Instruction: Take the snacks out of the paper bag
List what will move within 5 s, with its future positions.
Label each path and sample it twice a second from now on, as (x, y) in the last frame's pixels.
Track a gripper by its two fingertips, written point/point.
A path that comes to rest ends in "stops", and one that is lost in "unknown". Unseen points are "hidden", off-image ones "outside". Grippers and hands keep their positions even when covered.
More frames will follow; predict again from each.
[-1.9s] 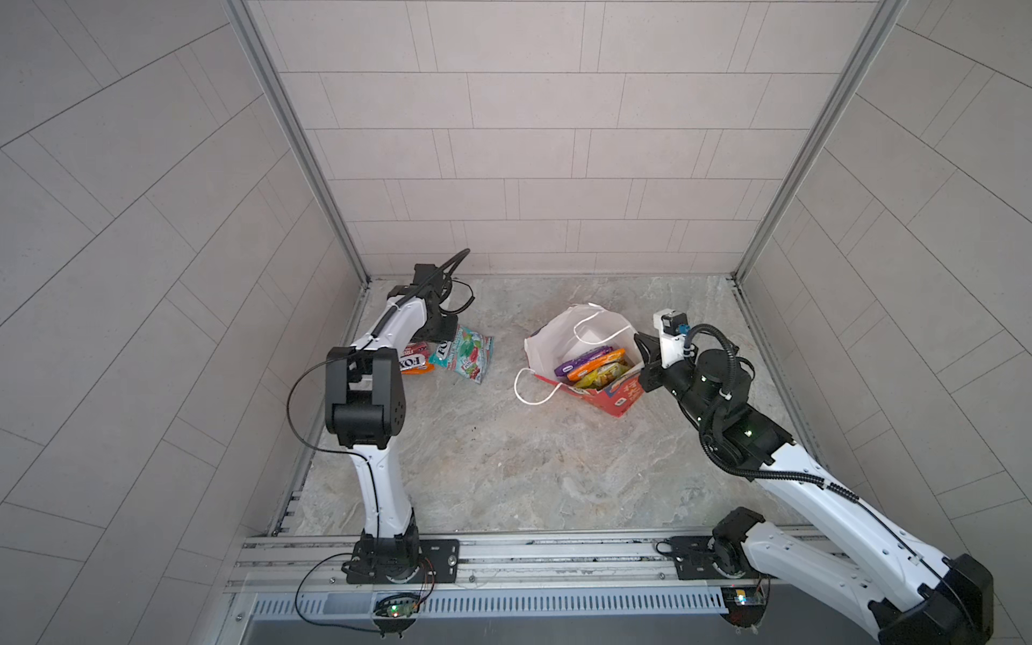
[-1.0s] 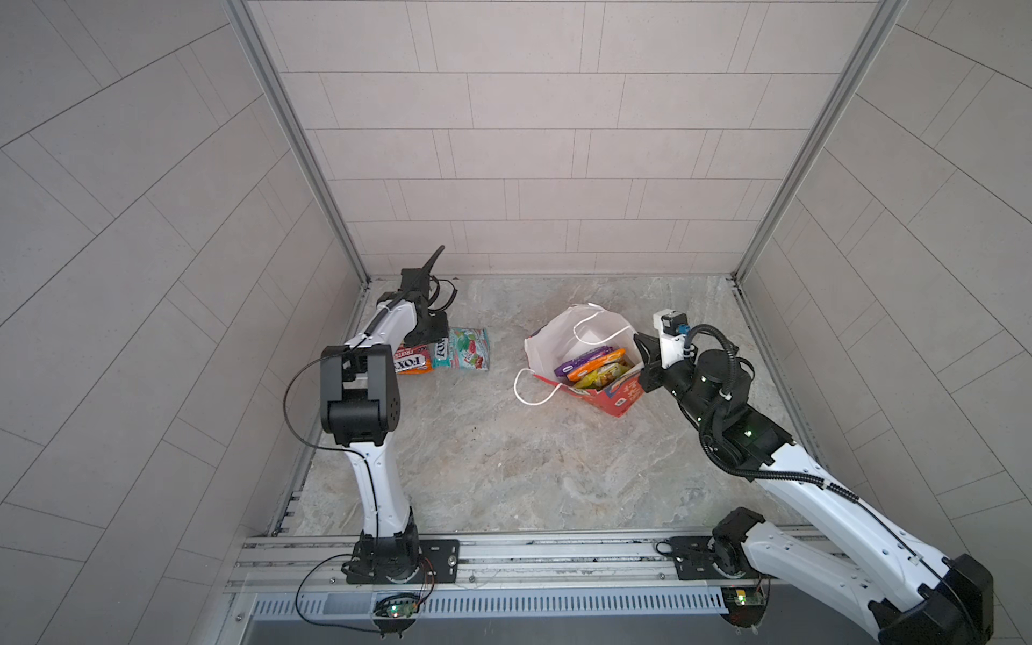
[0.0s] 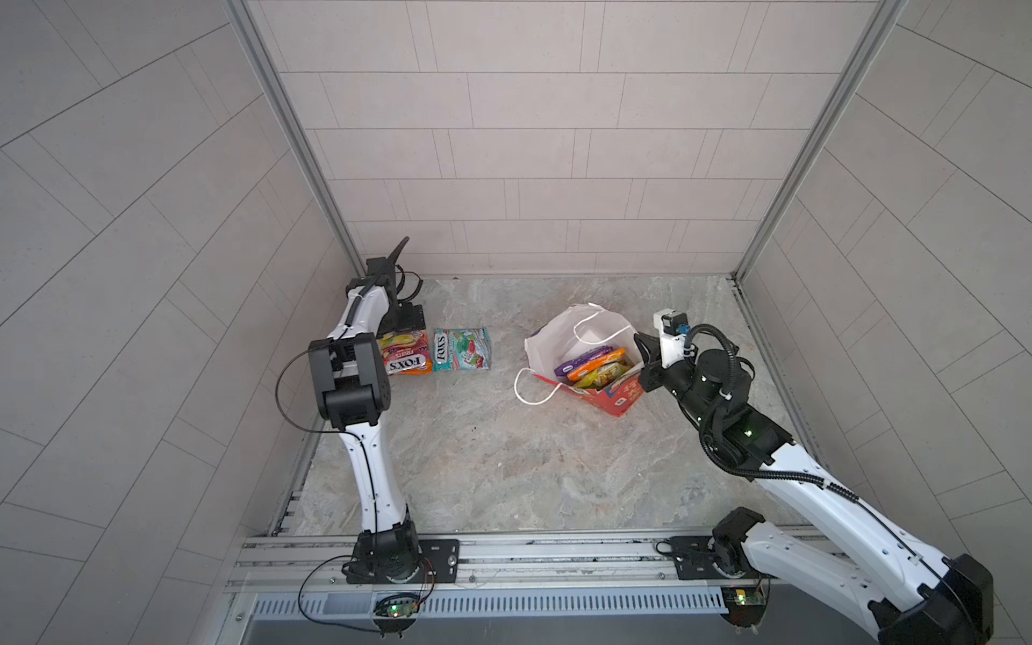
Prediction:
red paper bag: (589, 360) (589, 360) (589, 360) (618, 340) (618, 340) (619, 340) (619, 340) (621, 339) (621, 339) (622, 336) (629, 315)
orange Fox's candy packet: (595, 366) (595, 366) (595, 366) (619, 339) (619, 339) (619, 339) (619, 339) (619, 339) (619, 339) (621, 334) (631, 313)
purple candy packet: (585, 361) (585, 361) (585, 361) (614, 332) (614, 332) (614, 332) (614, 332) (614, 332) (614, 332) (614, 328) (622, 306)
yellow-green snack packet: (603, 376) (603, 376) (603, 376) (624, 345) (624, 345) (624, 345) (624, 345) (624, 345) (624, 345) (627, 341) (638, 321)
left gripper: (416, 331)/(423, 322) (416, 334)/(423, 326) (419, 335)/(426, 327) (439, 310)/(435, 287) (486, 332)/(486, 306) (534, 355)/(537, 326) stops
right gripper: (635, 337)/(642, 379) (635, 337)/(642, 379) (637, 335)/(642, 379) (634, 322)/(645, 364) (633, 316)/(646, 349) (632, 310)/(647, 334) (630, 303)/(647, 327) (656, 289)/(666, 310) (647, 289)/(658, 306) (648, 283)/(653, 293) (646, 275)/(651, 284)

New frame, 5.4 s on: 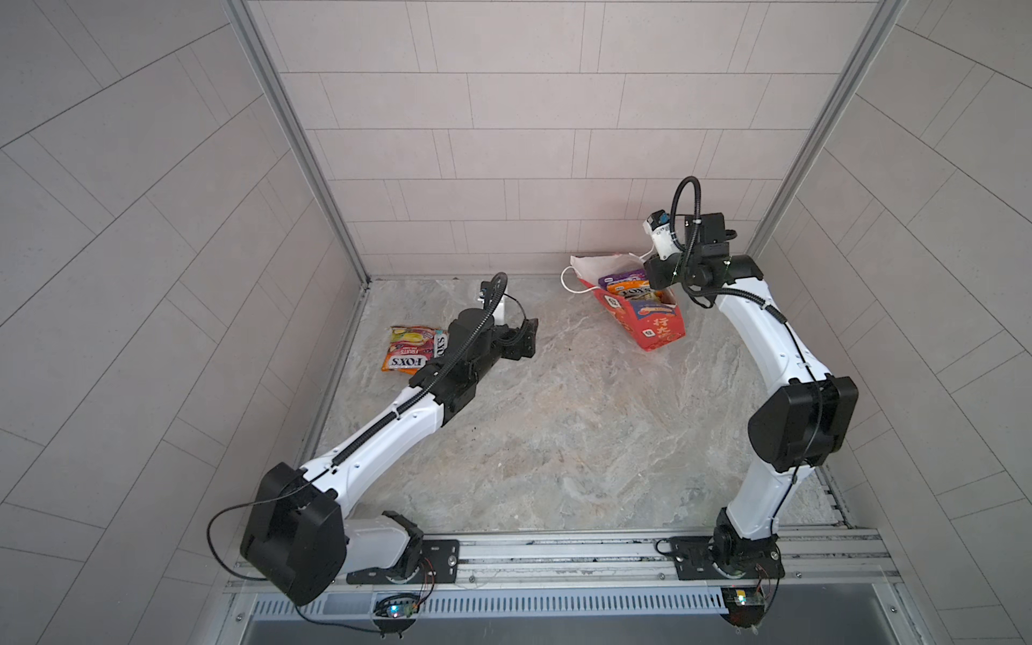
red paper bag: (635, 297) (607, 318) (579, 336) (572, 352) (577, 361) (581, 364) (583, 362) (585, 362) (583, 371) stops
orange Fox's candy packet: (640, 295) (610, 328) (585, 341) (578, 358) (582, 369) (588, 370) (589, 368) (589, 368) (587, 374) stops
purple candy packet: (629, 287) (600, 321) (574, 335) (568, 349) (574, 360) (577, 361) hidden hidden hidden hidden hidden
yellow-green snack packet: (647, 305) (618, 337) (595, 348) (588, 366) (595, 377) (600, 381) (600, 378) (600, 379) (599, 387) stops
left gripper: (534, 350)/(537, 321) (528, 365)/(533, 336) (520, 378)/(528, 349) (537, 388)/(545, 362) (566, 400)/(569, 377) (577, 391)/(582, 369) (588, 380)/(592, 360) (591, 377)/(596, 358) (587, 383)/(592, 364) (590, 389)/(595, 370) (601, 389)/(604, 372)
right gripper: (645, 269)/(650, 277) (613, 283)/(618, 289) (576, 309)/(581, 316) (568, 331)/(572, 337) (576, 342)/(580, 347) (586, 338)/(590, 343) (593, 335)/(598, 340) (596, 332)/(601, 337) (588, 332)/(593, 337) stops

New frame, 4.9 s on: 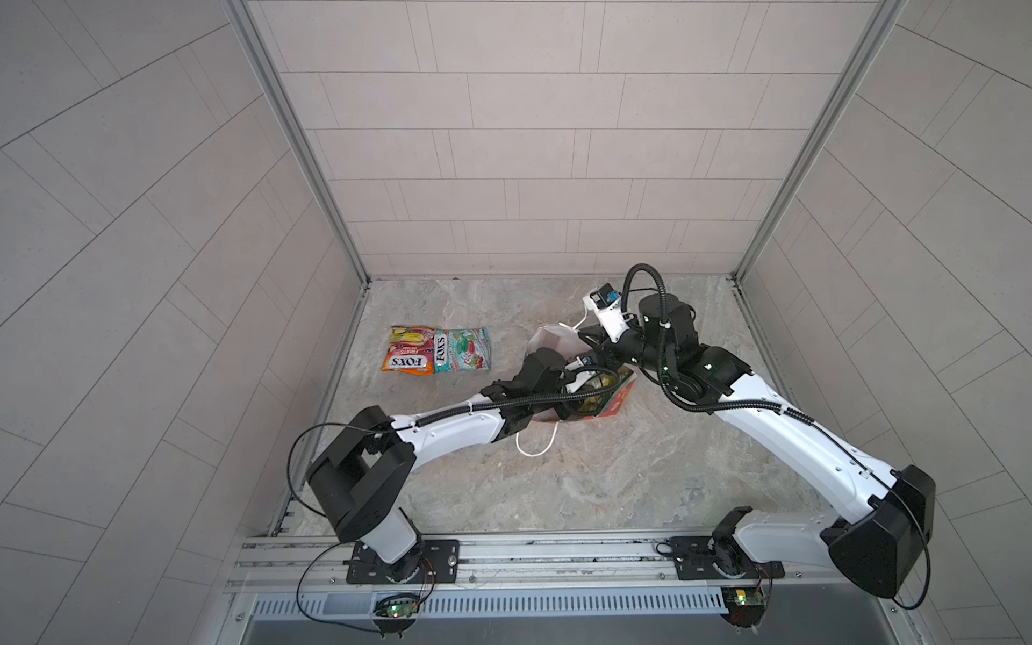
red paper bag: (580, 374) (580, 372) (582, 372) (582, 375) (583, 374) (586, 373) (597, 367) (609, 358) (618, 350) stops
orange Fox's candy packet: (589, 377) (590, 377) (590, 377) (582, 374) (571, 363) (576, 355) (578, 339) (582, 308) (525, 280) (496, 296) (514, 325)
purple candy packet: hidden hidden hidden hidden hidden (585, 371) (586, 374) (597, 368) (609, 360) stops
left gripper: (600, 390)/(603, 372) (605, 387)/(608, 372) (599, 386)/(601, 378) (586, 383)/(588, 377) (571, 380)/(573, 373) (564, 374)/(566, 367) (561, 359)/(562, 352) (558, 327)/(560, 320) (516, 300)/(519, 296) (496, 310)/(501, 308) (509, 331)/(514, 327)
right gripper: (580, 332)/(585, 337) (582, 332)/(587, 337) (582, 331)/(587, 336) (582, 330)/(587, 335) (583, 328)/(588, 333) (590, 323)/(595, 328) (608, 315)/(613, 320) (636, 308)/(639, 314) (652, 305)/(655, 311) stops

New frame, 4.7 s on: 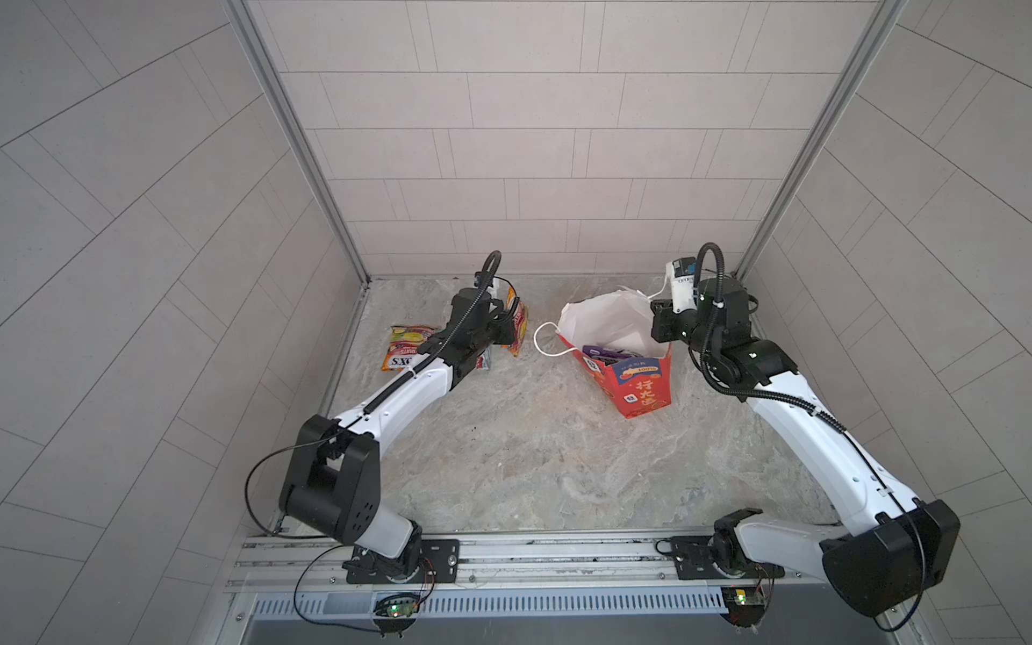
red paper bag: (619, 348) (619, 348) (619, 348) (619, 348) (619, 348) (619, 348) (618, 348) (623, 339) (639, 310) (621, 326) (595, 343)
orange Fox's candy packet: (513, 321) (516, 329) (519, 337) (521, 343) (520, 346) (514, 348) stops
purple candy packet: (611, 358) (611, 358) (611, 358) (611, 358) (611, 358) (611, 358) (610, 358) (614, 352) (629, 324) (611, 331) (597, 343)
left gripper: (510, 327)/(514, 324) (509, 334)/(514, 330) (508, 340)/(513, 336) (507, 345)/(512, 340) (505, 348)/(510, 342) (499, 352)/(506, 345) (494, 346)/(503, 335) (493, 332)/(501, 312) (505, 334)/(510, 303) (518, 372)/(526, 345) (532, 381)/(542, 350)
right gripper: (651, 305)/(655, 311) (651, 305)/(654, 311) (650, 305)/(653, 311) (650, 305)/(653, 311) (650, 305)/(653, 311) (650, 305)/(653, 311) (649, 303)/(652, 309) (651, 289)/(655, 295) (661, 258)/(664, 264) (614, 313)/(619, 319) (595, 335)/(600, 342)

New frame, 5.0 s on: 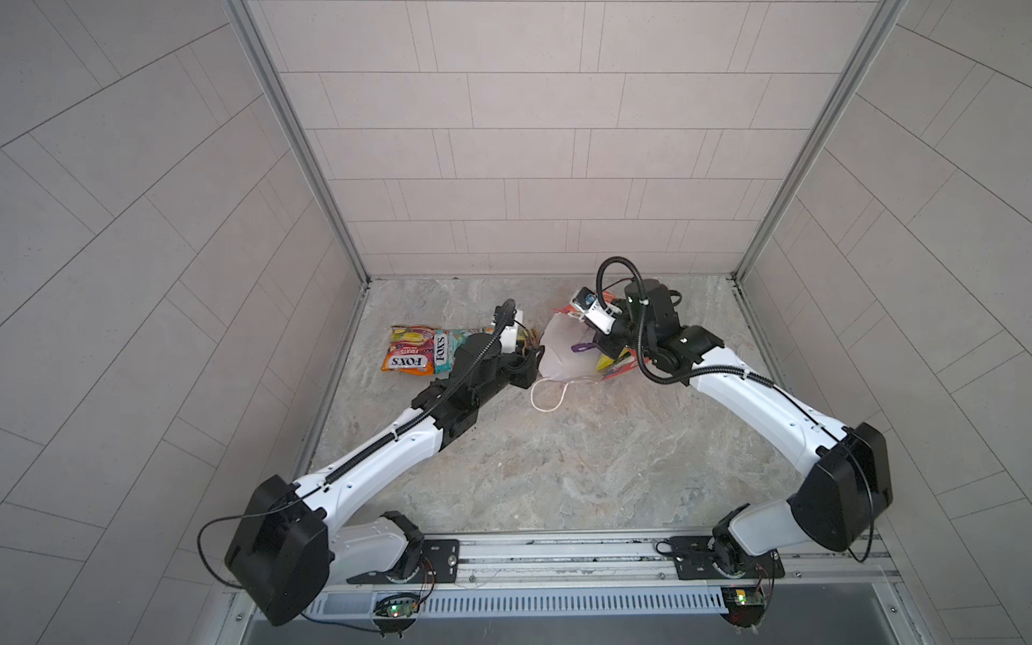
red paper bag: (595, 343) (604, 353) (609, 358) stops
yellow-green snack packet: (614, 356) (624, 370) (628, 379) stops
left gripper: (532, 381)/(542, 350) (560, 392)/(567, 367) (590, 397)/(593, 371) (610, 392)/(609, 364) (619, 385)/(617, 357) (624, 377)/(621, 353) (625, 371)/(622, 353) (623, 366)/(622, 355) (618, 365)/(616, 359) (608, 366)/(606, 360) (593, 367)/(593, 361)
right gripper: (595, 335)/(600, 342) (602, 335)/(607, 342) (608, 333)/(612, 339) (611, 330)/(616, 335) (615, 328)/(620, 333) stops

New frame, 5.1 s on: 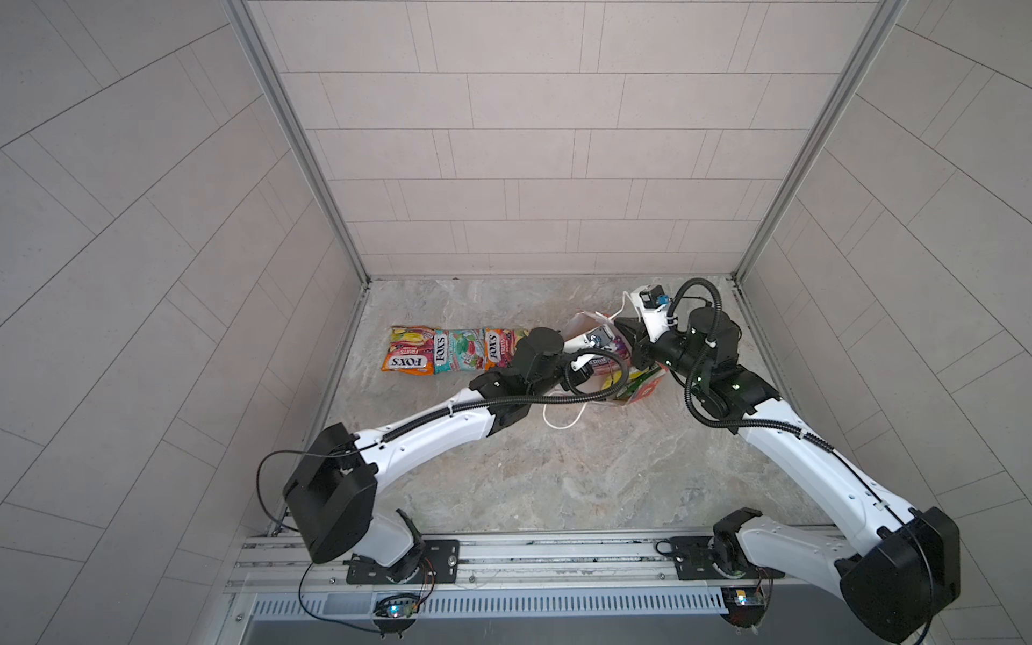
purple candy packet: (603, 355) (589, 358) (560, 352) (543, 348) (468, 397) (472, 399) (462, 401) (446, 406) (439, 410) stops
left gripper: (590, 368)/(590, 361) (571, 366)/(571, 360) (543, 359)/(543, 353) (504, 366)/(507, 361) (471, 394)/(478, 392) (470, 398)/(476, 395) (455, 397)/(462, 393) (442, 392)/(454, 386) (469, 405)/(487, 397) (474, 426)/(489, 419) (465, 424)/(479, 418)

